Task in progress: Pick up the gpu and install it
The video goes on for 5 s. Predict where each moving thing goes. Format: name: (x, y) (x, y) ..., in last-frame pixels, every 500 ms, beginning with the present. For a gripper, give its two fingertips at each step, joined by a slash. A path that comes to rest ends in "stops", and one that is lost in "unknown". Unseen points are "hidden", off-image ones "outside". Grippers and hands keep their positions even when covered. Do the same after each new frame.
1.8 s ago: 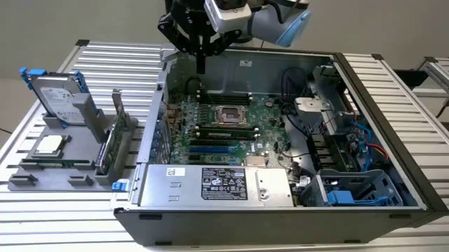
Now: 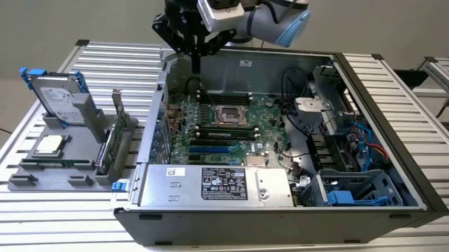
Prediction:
gripper: (194, 74)/(198, 74) (190, 73)/(193, 73) (185, 73)/(189, 73) (181, 73)/(184, 73) (176, 73)/(180, 73) (171, 73)/(175, 73) (167, 73)/(170, 73) (162, 72)/(165, 72) (157, 72)/(160, 72) (151, 72)/(155, 72) (145, 72)/(149, 72)

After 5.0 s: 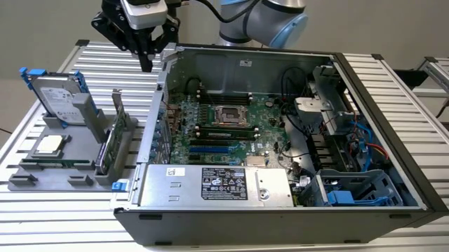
gripper: (145, 72)/(149, 72) (140, 72)/(143, 72) (135, 71)/(138, 71) (130, 71)/(133, 71) (125, 71)/(128, 71) (120, 71)/(123, 71) (114, 71)/(118, 71) (110, 71)/(113, 71) (105, 71)/(108, 71) (100, 71)/(104, 71) (96, 71)/(100, 71)

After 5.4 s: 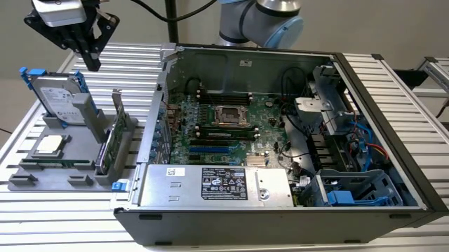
gripper: (93, 71)/(96, 71) (90, 71)/(94, 71) (88, 71)/(91, 71) (88, 71)/(91, 71) (87, 71)/(91, 71) (87, 72)/(91, 72) (85, 77)/(88, 77) (83, 81)/(86, 81) (80, 86)/(83, 86) (78, 90)/(81, 90) (76, 94)/(79, 94)

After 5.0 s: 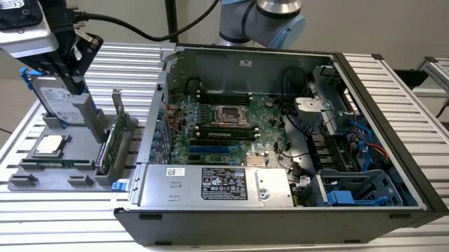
gripper: (76, 94)/(79, 94) (74, 97)/(78, 97) (75, 98)/(78, 98) (75, 98)/(79, 98) (76, 98)/(79, 98) (74, 98)/(80, 98) (71, 98)/(83, 98) (65, 97)/(89, 97) stops

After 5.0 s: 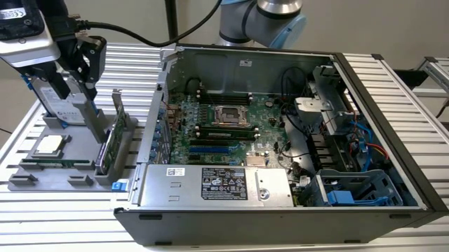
gripper: (65, 99)/(91, 99) (66, 100)/(92, 101) (67, 101)/(93, 102) (67, 101)/(93, 102) (68, 102)/(93, 103) (68, 103)/(93, 104) (69, 104)/(94, 105) (70, 106)/(95, 107) (72, 108)/(96, 109) (73, 110)/(97, 111) (74, 111)/(98, 112)

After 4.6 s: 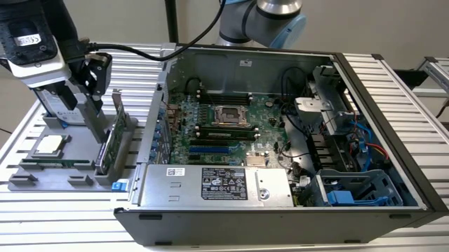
gripper: (74, 110)/(98, 111) (74, 111)/(98, 112) (75, 112)/(99, 113) (76, 114)/(100, 115) (77, 115)/(101, 116) (78, 116)/(102, 117) (79, 117)/(103, 118) (79, 118)/(103, 119) stops

